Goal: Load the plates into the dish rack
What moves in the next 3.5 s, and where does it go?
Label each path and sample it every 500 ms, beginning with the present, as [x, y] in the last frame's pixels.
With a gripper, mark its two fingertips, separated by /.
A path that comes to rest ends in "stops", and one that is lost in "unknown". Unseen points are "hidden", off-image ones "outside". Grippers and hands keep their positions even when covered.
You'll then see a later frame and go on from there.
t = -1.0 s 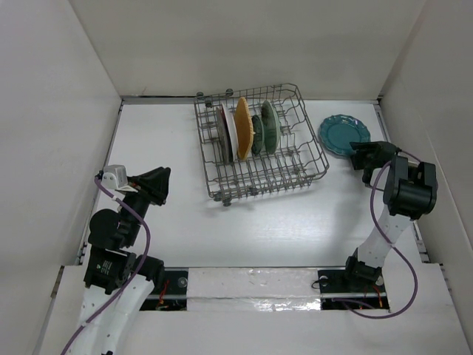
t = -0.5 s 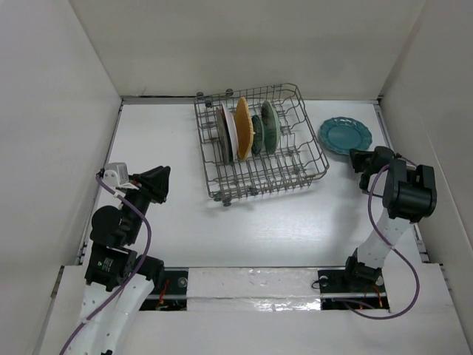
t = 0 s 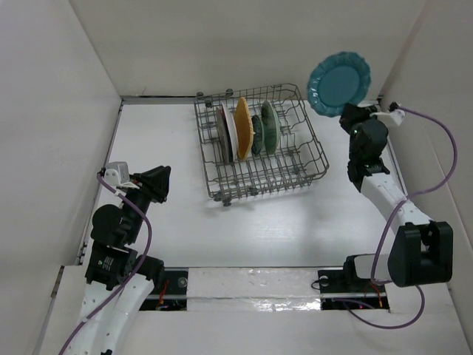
teal scalloped plate: [338, 84] [304, 100] [291, 115] [293, 116] [292, 123] stops
robot's left gripper: [163, 166]/[168, 166] [163, 166]/[168, 166] [163, 166]/[168, 166] [163, 166]/[168, 166] [163, 165]/[168, 166] [165, 165]/[170, 165] [166, 165]/[171, 164] [166, 165]/[179, 165]
robot's right gripper: [349, 104]/[349, 104] [319, 110]/[319, 110] [303, 118]/[303, 118] [307, 116]/[307, 116] [302, 123]/[302, 123] [300, 124]/[301, 124] [290, 125]/[302, 125] [298, 104]/[325, 111]

